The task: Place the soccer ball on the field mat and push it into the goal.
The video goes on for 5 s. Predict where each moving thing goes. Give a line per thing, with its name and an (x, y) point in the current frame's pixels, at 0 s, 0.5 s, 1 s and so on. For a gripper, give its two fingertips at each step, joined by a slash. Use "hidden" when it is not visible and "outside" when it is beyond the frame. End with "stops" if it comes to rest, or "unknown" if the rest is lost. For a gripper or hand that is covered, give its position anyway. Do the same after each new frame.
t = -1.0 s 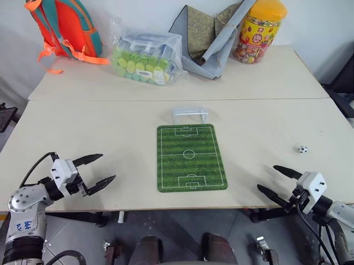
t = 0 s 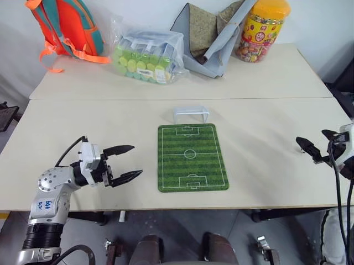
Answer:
small soccer ball: (303, 149) (303, 149) (301, 147) (294, 144) (270, 134) (210, 165) (188, 179) (186, 181) (189, 182) (191, 176) (191, 176)
left gripper: (134, 147)/(143, 171) (135, 148)/(143, 173) (133, 149)/(141, 174) (128, 150)/(137, 175) (129, 152)/(137, 176) (133, 159)/(137, 185) (134, 163)/(137, 191) (133, 162)/(137, 189) (134, 158)/(138, 185) (136, 156)/(140, 183) (137, 155)/(141, 181)
right gripper: (322, 131)/(296, 138) (312, 142)/(289, 145) (307, 145)/(286, 147) (296, 141)/(282, 144) (269, 130)/(261, 136) (205, 161)/(205, 170) (183, 174)/(184, 185) (181, 175)/(182, 187) (181, 171)/(184, 188) (184, 163)/(186, 181) (186, 178)/(187, 183)

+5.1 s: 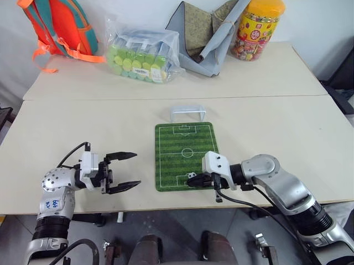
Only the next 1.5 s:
small soccer ball: (191, 176) (189, 156) (187, 130) (183, 115)
left gripper: (137, 155)/(141, 181) (131, 149)/(137, 173) (124, 142)/(133, 163) (113, 141)/(125, 159)
right gripper: (187, 181)/(187, 183) (208, 166)/(206, 173) (235, 147)/(231, 160) (256, 135)/(249, 157)

